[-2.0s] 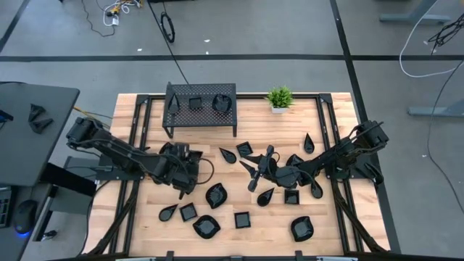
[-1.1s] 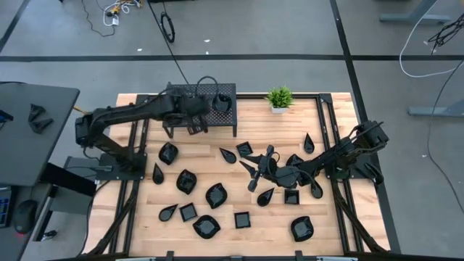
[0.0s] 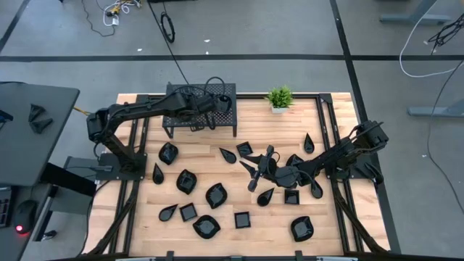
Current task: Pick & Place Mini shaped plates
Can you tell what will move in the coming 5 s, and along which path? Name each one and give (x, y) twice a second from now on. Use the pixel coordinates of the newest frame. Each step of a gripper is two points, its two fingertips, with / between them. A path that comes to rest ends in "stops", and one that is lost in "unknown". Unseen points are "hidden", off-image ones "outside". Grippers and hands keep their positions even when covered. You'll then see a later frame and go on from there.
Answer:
black leaf-shaped mini plate: (216, 196) (216, 196) (216, 196) (216, 196) (216, 196) (216, 196) (216, 195) (214, 194) (220, 193) (230, 150) (221, 98)
robot's left gripper: (195, 105)/(195, 107) (192, 102)/(193, 108) (207, 106)/(207, 107) (206, 108)/(207, 108) (210, 159)/(210, 160) (212, 184)/(213, 188) (214, 183)/(214, 187) (214, 186)/(214, 186) (221, 181)/(221, 181) (227, 133)/(227, 133) (212, 89)/(212, 89)
robot's right gripper: (240, 161)/(242, 157) (240, 161)/(242, 157) (239, 162)/(242, 158) (239, 163)/(242, 158) (239, 172)/(240, 167) (239, 171)/(240, 166) (238, 166)/(240, 162) (238, 166)/(240, 162) (238, 166)/(240, 162) (240, 170)/(242, 166) (240, 170)/(241, 166)

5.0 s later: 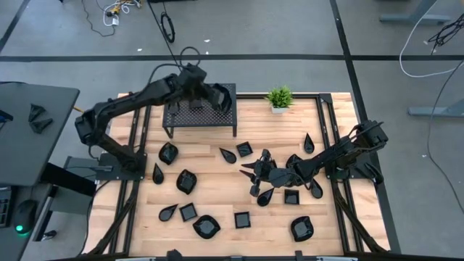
robot's left gripper: (212, 89)/(212, 89) (216, 93)/(216, 93) (216, 94)/(216, 95) (216, 88)/(221, 91) (221, 105)/(224, 109) (223, 134)/(224, 137) (220, 174)/(221, 177) (220, 165)/(221, 167) stops
robot's right gripper: (240, 170)/(241, 166) (240, 170)/(241, 165) (240, 170)/(241, 165) (240, 170)/(241, 165) (239, 170)/(241, 165) (239, 170)/(241, 165) (244, 159)/(246, 155) (250, 160)/(250, 154) (247, 156)/(247, 152) (245, 154)/(245, 148) (245, 153)/(245, 150)

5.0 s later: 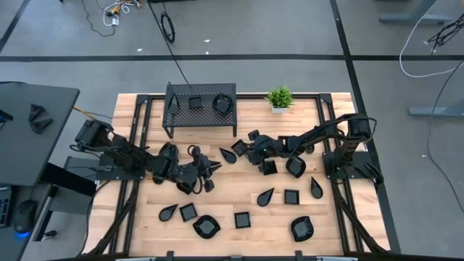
black square mini plate: (240, 148) (239, 156) (239, 178) (236, 179) (236, 179) (235, 178) (234, 178) (233, 179) (211, 140) (196, 102) (196, 99)
robot's left gripper: (221, 163)/(222, 165) (222, 165)/(223, 167) (235, 181)/(233, 188) (232, 182)/(230, 188) (232, 182)/(231, 185) (232, 180)/(230, 186) (231, 183)/(231, 183) (230, 185)/(230, 185) (210, 144)/(210, 144) (197, 105)/(197, 105) (196, 104)/(196, 104)
robot's right gripper: (245, 153)/(245, 150) (242, 159)/(242, 159) (245, 181)/(245, 181) (243, 182)/(243, 182) (242, 182)/(242, 182) (242, 182)/(242, 182) (241, 181)/(241, 181) (244, 176)/(242, 172) (242, 181)/(241, 178) (236, 182)/(236, 180) (236, 183)/(236, 181)

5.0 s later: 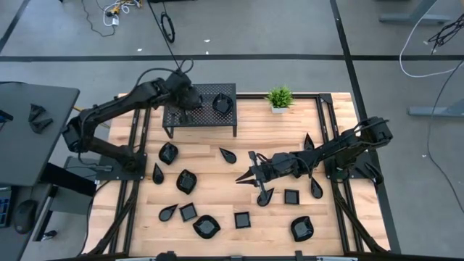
robot's left gripper: (196, 104)/(196, 104) (196, 104)/(196, 105) (195, 102)/(196, 106) (193, 100)/(195, 106) (192, 97)/(193, 103) (197, 101)/(197, 101) (197, 103)/(198, 103) (198, 103)/(198, 104) (192, 123)/(192, 124) (204, 169)/(204, 169) (206, 162)/(208, 165)

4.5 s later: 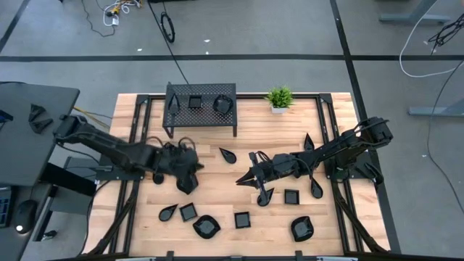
black teardrop mini plate: (228, 156) (228, 156) (228, 156) (228, 156) (228, 157) (222, 158) (204, 141) (183, 113) (174, 103) stops
robot's left gripper: (204, 169)/(204, 169) (206, 162)/(208, 165) (217, 155)/(223, 159) (222, 154)/(227, 156) (224, 155)/(225, 156) (223, 157)/(223, 157) (191, 133)/(191, 133) (170, 106)/(170, 106) (171, 102)/(171, 102) stops

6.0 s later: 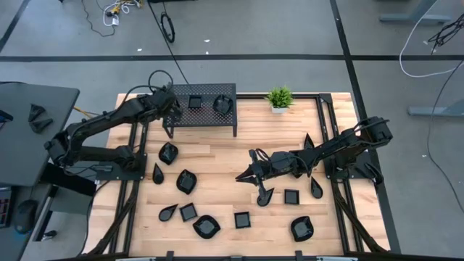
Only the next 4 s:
robot's left gripper: (167, 105)/(168, 105) (165, 109)/(166, 109) (181, 148)/(181, 148) (176, 189)/(176, 190) (185, 188)/(184, 193) stops

